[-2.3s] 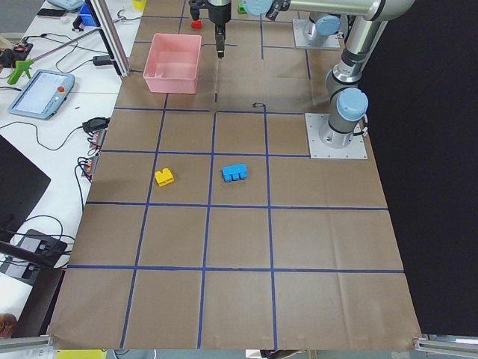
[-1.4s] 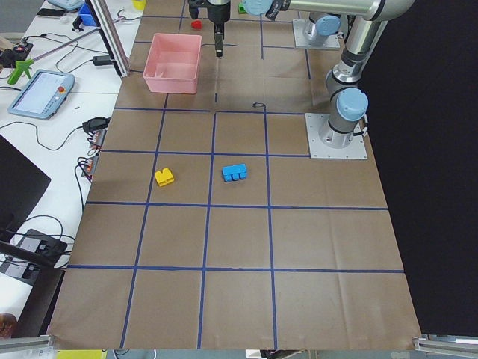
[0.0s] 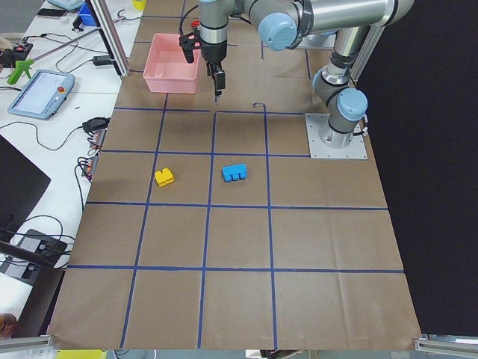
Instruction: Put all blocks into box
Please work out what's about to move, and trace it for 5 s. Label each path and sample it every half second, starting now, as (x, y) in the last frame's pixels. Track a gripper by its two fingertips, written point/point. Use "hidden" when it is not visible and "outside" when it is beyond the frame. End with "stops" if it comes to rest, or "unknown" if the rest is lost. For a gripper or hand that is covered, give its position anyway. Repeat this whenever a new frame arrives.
robot's left gripper: (218, 95)/(211, 77) (230, 136)/(222, 116) (237, 155)/(229, 136) (245, 162)/(237, 144) (242, 171)/(235, 153) (238, 180)/(232, 163) (239, 181)/(232, 164) (237, 183)/(231, 166) (234, 184)/(229, 170) stops
robot's right gripper: outside outside outside outside outside outside outside (240, 6)/outside (245, 9)/(241, 1) stops

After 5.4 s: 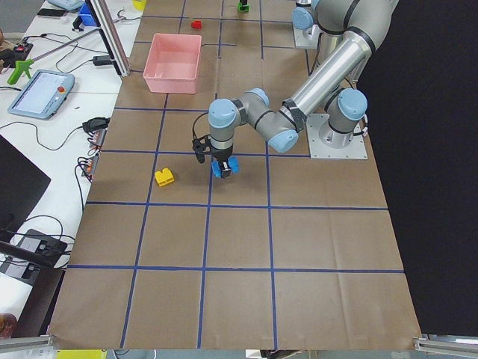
blue block: (225, 167) (202, 131) (179, 96) (169, 79) (170, 78) (170, 77) (170, 77) hidden hidden (170, 77) (170, 77)
green block: (243, 7) hidden hidden hidden hidden (188, 58) stops
robot's left gripper: (223, 176)/(219, 164) (199, 144)/(197, 131) (171, 103)/(175, 92) (160, 72)/(164, 62) (165, 64)/(168, 55) (161, 62)/(164, 49) (150, 70)/(154, 56) (145, 101)/(147, 85) (150, 149)/(148, 130) (152, 167)/(149, 148) (163, 171)/(151, 155)
robot's right gripper: (244, 10)/(242, 5) outside outside outside (183, 24)/(183, 24) (182, 26)/(182, 26) (183, 16)/(182, 15) outside (201, 14)/(201, 5) (203, 26)/(203, 18) (201, 30)/(202, 21)

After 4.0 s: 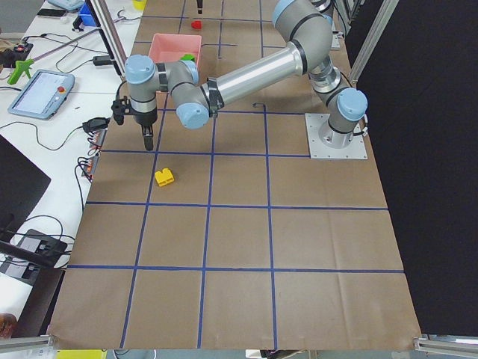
yellow block: (164, 177) (164, 177) (164, 177) (164, 177) (164, 178) (164, 178) (163, 178) (161, 176) (156, 167) (153, 151) (153, 113)
red block: (196, 25) (196, 25) (196, 25) (196, 25) (193, 26) (186, 28) (180, 30) (175, 38) (175, 55) (175, 68) (175, 68)
robot's left gripper: (150, 150)/(148, 131) (152, 167)/(149, 148) (164, 171)/(151, 155) (170, 175)/(156, 161) (171, 180)/(157, 166) (172, 183)/(158, 170) (171, 184)/(159, 172) (169, 182)/(160, 173) (166, 178)/(157, 169) (158, 158)/(151, 147) (152, 110)/(151, 99)
robot's right gripper: (201, 14)/(201, 6) (203, 27)/(203, 18) (201, 30)/(201, 21) (201, 30)/(202, 23) (201, 26)/(201, 23) (198, 12)/(199, 9) (191, 19)/(192, 18) (178, 43)/(180, 42) (172, 45)/(177, 44) (173, 37)/(179, 36) (184, 14)/(188, 10)

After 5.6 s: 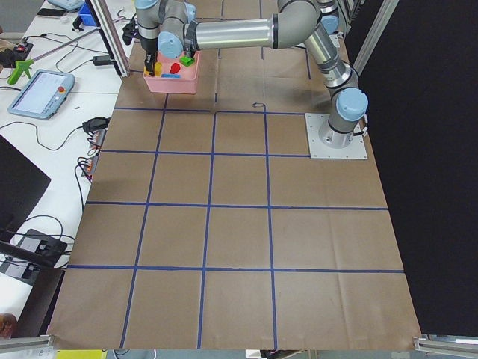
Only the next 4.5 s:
robot's left gripper: (153, 75)/(155, 65) (158, 64)/(160, 55) (152, 59)/(153, 46) (153, 57)/(155, 44) (175, 54)/(177, 41) (200, 55)/(207, 42) (218, 57)/(225, 44) (217, 54)/(224, 39) (214, 51)/(221, 37) (213, 54)/(220, 40)

